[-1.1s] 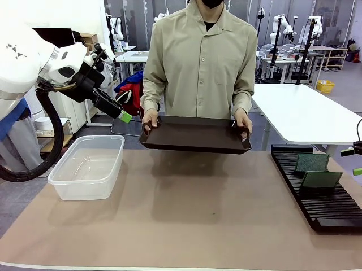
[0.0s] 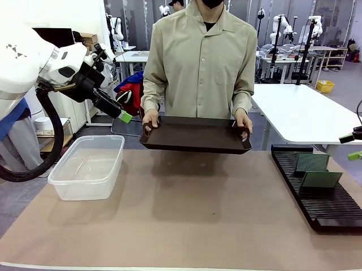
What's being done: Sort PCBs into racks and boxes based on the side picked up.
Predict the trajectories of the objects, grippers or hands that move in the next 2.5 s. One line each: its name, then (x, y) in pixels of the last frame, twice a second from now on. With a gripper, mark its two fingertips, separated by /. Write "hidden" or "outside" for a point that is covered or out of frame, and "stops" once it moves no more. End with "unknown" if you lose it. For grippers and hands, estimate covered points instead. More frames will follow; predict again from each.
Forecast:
robot's right gripper: (342, 142)/(349, 157) (350, 125)/(353, 138) (359, 113)/(361, 128) (361, 113)/outside outside outside

